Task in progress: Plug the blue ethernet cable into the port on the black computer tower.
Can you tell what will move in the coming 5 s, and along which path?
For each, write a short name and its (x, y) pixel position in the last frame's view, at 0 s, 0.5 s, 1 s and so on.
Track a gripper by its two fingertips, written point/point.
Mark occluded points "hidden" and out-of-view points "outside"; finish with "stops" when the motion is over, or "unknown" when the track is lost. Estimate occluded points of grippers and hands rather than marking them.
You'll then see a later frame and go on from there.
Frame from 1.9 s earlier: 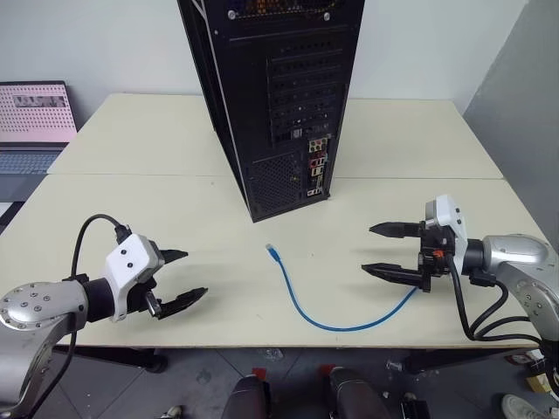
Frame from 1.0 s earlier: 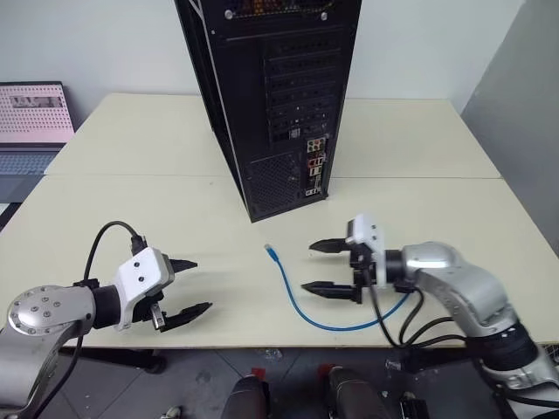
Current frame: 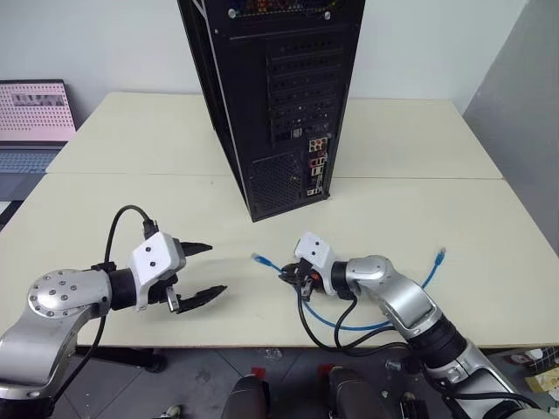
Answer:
blue ethernet cable: (350, 295) (404, 283) (410, 281) (411, 281) (397, 276) (390, 278) (389, 278) (390, 280) (393, 277) stops
left gripper: (213, 248)/(227, 286) (223, 255)/(236, 294) (235, 259)/(247, 299) (239, 260)/(250, 300) (262, 255)/(270, 294) (282, 255)/(285, 284) (292, 268)/(291, 275) (295, 268)/(294, 277) (298, 261)/(295, 269) (300, 253)/(295, 263) (300, 250)/(295, 259)
right gripper: (281, 269)/(278, 276) (337, 265)/(337, 270) (331, 252)/(323, 273) (330, 257)/(325, 270) (311, 261)/(310, 268) (302, 267)/(301, 274) (300, 268)/(300, 275) (308, 264)/(308, 291) (305, 259)/(301, 284) (300, 253)/(293, 278) (300, 254)/(298, 260)

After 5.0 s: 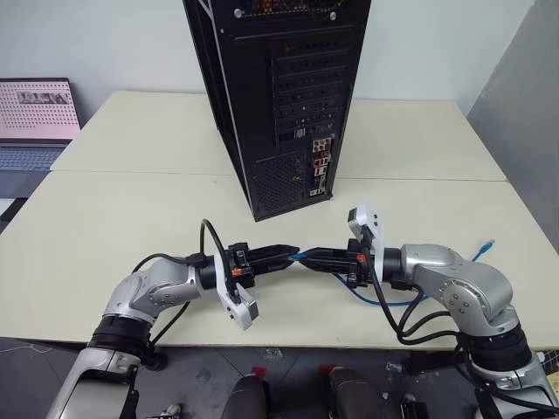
blue ethernet cable: (393, 276) (392, 277) (404, 268) (399, 244) (394, 240) (394, 239) (395, 240) (394, 239) (393, 239) stops
left gripper: (300, 250)/(295, 259) (296, 248)/(293, 262) (267, 218)/(289, 250) (253, 192)/(285, 212) (253, 190)/(289, 210) (253, 188)/(288, 210) (253, 187)/(287, 210) (252, 187)/(286, 210) (252, 187)/(286, 209) (252, 185)/(285, 209) (250, 181)/(283, 209)
right gripper: (300, 254)/(298, 260) (300, 254)/(298, 260) (320, 229)/(316, 234) (322, 186)/(318, 192) (321, 171)/(317, 176) (321, 170)/(318, 175) (323, 170)/(320, 175) (323, 170)/(320, 175) (323, 168)/(319, 173) (321, 166)/(317, 171) (319, 164)/(313, 171)

